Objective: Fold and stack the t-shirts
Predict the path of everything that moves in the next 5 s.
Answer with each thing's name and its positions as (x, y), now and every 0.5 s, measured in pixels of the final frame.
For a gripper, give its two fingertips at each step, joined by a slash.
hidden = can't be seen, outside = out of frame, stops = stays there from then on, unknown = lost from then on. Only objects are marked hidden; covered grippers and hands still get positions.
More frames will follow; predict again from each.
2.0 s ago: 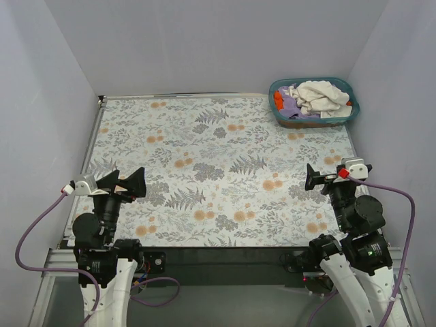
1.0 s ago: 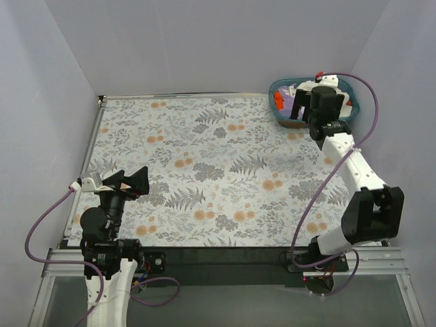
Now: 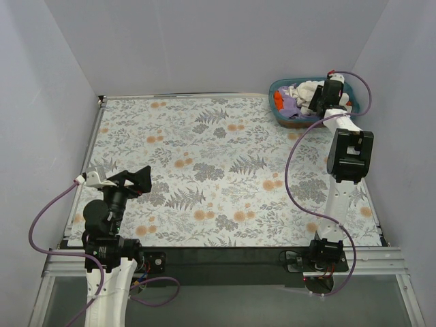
cream white t-shirt: (322, 98) (319, 97) (293, 92) (224, 127) (209, 164) (217, 181) (220, 181) (224, 181) (226, 180) (218, 182) (219, 181)
robot's left gripper: (127, 170)/(148, 165) (127, 170)/(149, 165) (125, 169)/(147, 166) (125, 169)/(147, 167) (127, 169)/(149, 167) (142, 171)/(159, 167) (157, 182)/(171, 172) (160, 189)/(174, 177) (175, 188)/(191, 179) (221, 187)/(243, 188) (227, 191)/(229, 191)
robot's right gripper: (313, 104)/(320, 106) (323, 91)/(324, 91) (289, 61)/(290, 61) (205, 71)/(206, 71) (247, 102)/(248, 101) (285, 153)/(303, 155) (226, 207)/(242, 197) (216, 201)/(232, 197) (235, 190)/(251, 189) (269, 172)/(288, 175) (273, 179)/(292, 182)

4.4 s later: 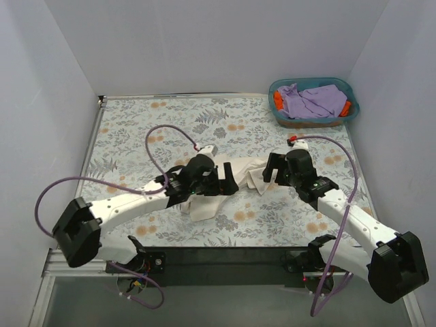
cream white t-shirt: (218, 183) (219, 181) (220, 179) (220, 178) (216, 175) (213, 172) (238, 140) (206, 155) (199, 168) (196, 174) (196, 174)
robot's left gripper: (215, 188)/(237, 187) (225, 191)/(233, 192) (213, 165)/(215, 165) (201, 161)/(203, 161) (193, 159)/(195, 159) (187, 152)/(189, 152) (231, 65)/(233, 65) (161, 98)/(163, 98) (133, 140)/(151, 129) (186, 201)/(201, 190) (187, 219)/(203, 208)
robot's right gripper: (264, 173)/(283, 174) (273, 179)/(292, 182) (275, 177)/(293, 180) (277, 173)/(296, 175) (276, 173)/(292, 173) (277, 171)/(278, 171) (289, 118)/(290, 118) (212, 169)/(212, 169) (207, 188)/(217, 180) (250, 175)/(264, 172) (256, 170)/(271, 170)

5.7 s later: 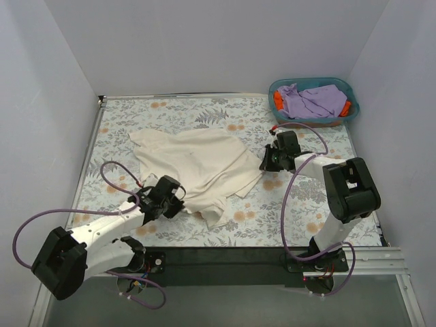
cream white t-shirt: (196, 173) (204, 152) (201, 153) (199, 160) (198, 166) (198, 165) (200, 162) (201, 159) stops
robot's left gripper: (182, 207)/(183, 206) (161, 137)/(162, 136) (149, 163)/(150, 162) (139, 164)/(141, 163) (139, 164)/(141, 163) (140, 167)/(141, 166) (143, 166)/(144, 165) (158, 147)/(166, 143) (153, 177)/(164, 169) (160, 184)/(167, 179) (162, 181)/(164, 180)
robot's right gripper: (261, 167)/(262, 167) (277, 122)/(277, 122) (256, 175)/(261, 173) (272, 183)/(284, 182) (258, 187)/(270, 185) (259, 186)/(262, 185) (297, 168)/(298, 168) (294, 163)/(294, 163) (290, 162)/(291, 162) stops

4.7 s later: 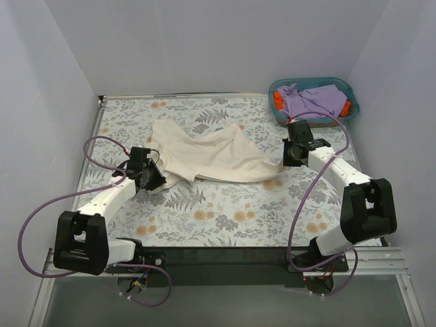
cream white t-shirt: (202, 157) (201, 155) (189, 123) (203, 117) (201, 170) (219, 190) (218, 186) (217, 181) (217, 178) stops
robot's left gripper: (162, 183)/(165, 181) (152, 146)/(153, 145) (115, 83)/(116, 81) (15, 71)/(17, 70) (87, 31)/(89, 30) (159, 121)/(161, 121) (157, 98)/(158, 98) (151, 107)/(165, 100) (157, 174)/(166, 168) (155, 193)/(161, 189) (152, 189)/(158, 185)
robot's right gripper: (288, 163)/(288, 163) (287, 143)/(287, 143) (304, 97)/(304, 98) (356, 73)/(357, 73) (319, 77)/(320, 77) (286, 136)/(286, 136) (291, 127)/(292, 127) (283, 125)/(296, 125) (224, 189)/(232, 182) (204, 236)/(207, 226) (210, 239)/(212, 228)

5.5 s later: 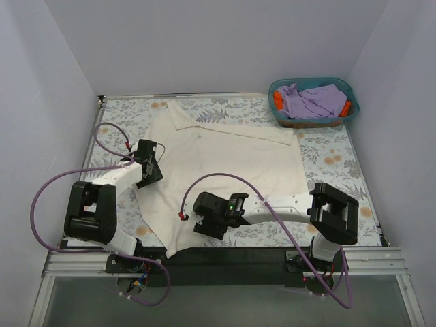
robot's left gripper: (145, 184)/(156, 180) (146, 186)/(156, 179) (150, 211)/(159, 203) (146, 208)/(155, 200) (141, 197)/(151, 190) (133, 185)/(149, 173) (142, 196)/(154, 186) (145, 200)/(156, 191) (145, 205)/(156, 195) (141, 195)/(153, 184) (146, 192)/(158, 181)
robot's right gripper: (212, 236)/(214, 226) (212, 221)/(215, 213) (249, 195)/(256, 191) (265, 194)/(273, 192) (269, 194)/(277, 192) (266, 194)/(274, 192) (220, 206)/(224, 202) (183, 226)/(184, 222) (191, 236)/(192, 231) (201, 249)/(201, 244) (220, 207)/(225, 198)

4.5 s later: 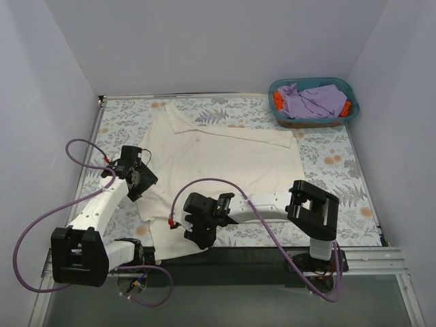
cream white t-shirt: (215, 179) (215, 180) (216, 180) (216, 183) (215, 182) (214, 182) (214, 182) (214, 184) (217, 193) stops
robot's left gripper: (141, 195)/(153, 184) (146, 192)/(158, 181) (147, 204)/(157, 192) (142, 209)/(149, 195) (141, 153)/(152, 141) (152, 129)/(162, 121) (156, 135)/(166, 127) (151, 152)/(160, 143) (140, 180)/(150, 170) (136, 146)/(146, 135) (143, 143)/(152, 134)
robot's right gripper: (201, 249)/(201, 244) (220, 207)/(226, 198) (249, 209)/(258, 203) (251, 216)/(261, 211) (256, 173)/(268, 171) (277, 142)/(286, 142) (280, 142)/(288, 144) (277, 163)/(286, 165) (278, 178)/(287, 181) (278, 162)/(288, 164) (277, 163)/(287, 165)

